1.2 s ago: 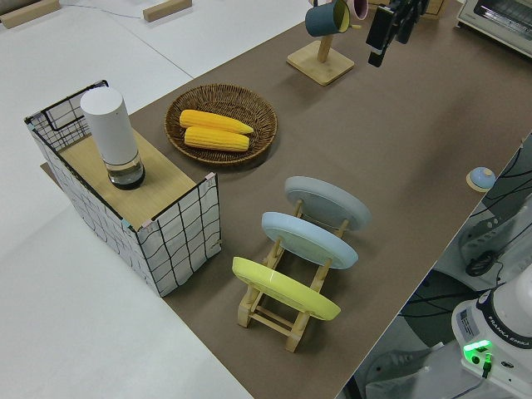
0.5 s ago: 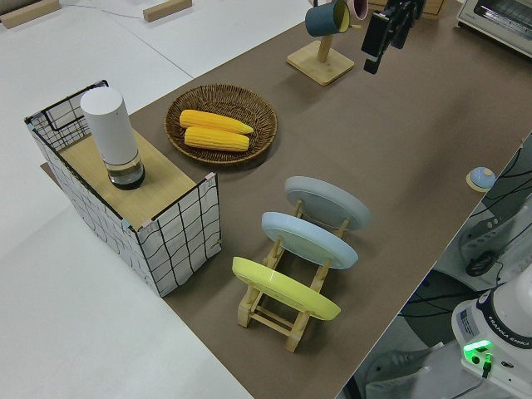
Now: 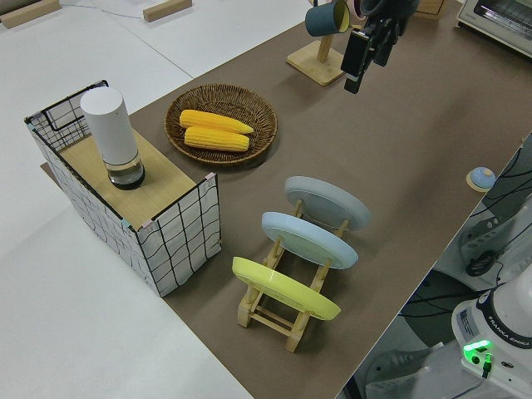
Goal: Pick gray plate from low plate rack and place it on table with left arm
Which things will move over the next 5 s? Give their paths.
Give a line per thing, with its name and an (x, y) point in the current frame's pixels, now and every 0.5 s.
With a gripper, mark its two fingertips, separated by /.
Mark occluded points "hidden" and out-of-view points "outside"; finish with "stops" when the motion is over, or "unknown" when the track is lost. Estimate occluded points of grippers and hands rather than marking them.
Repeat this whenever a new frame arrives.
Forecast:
gray plate: (327, 204) (327, 204) (327, 204) (327, 204) (327, 204) (327, 204) (328, 203) (328, 202) (329, 199) (355, 159) (380, 119)
black robot gripper: (351, 91)/(379, 64) (340, 107)/(367, 79) (330, 130)/(357, 103) (320, 154)/(346, 127) (312, 181)/(337, 154) (308, 200)/(332, 173) (309, 207)/(331, 182) (315, 205)/(328, 189) (319, 198)/(322, 194) (342, 158)/(346, 154) (366, 118)/(369, 114)

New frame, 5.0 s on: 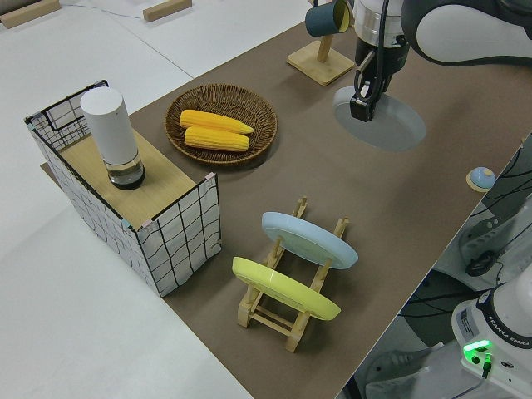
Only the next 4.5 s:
gray plate: (380, 119) (403, 96) hidden hidden hidden hidden hidden (375, 170) stops
black robot gripper: (366, 118)/(369, 114) (383, 104)/(385, 100) (376, 124)/(379, 120) (368, 147)/(372, 142) (360, 170)/(364, 164) (350, 165)/(364, 151) (340, 159)/(363, 139) (332, 149)/(364, 122) (335, 116)/(368, 90) (338, 83)/(372, 57)

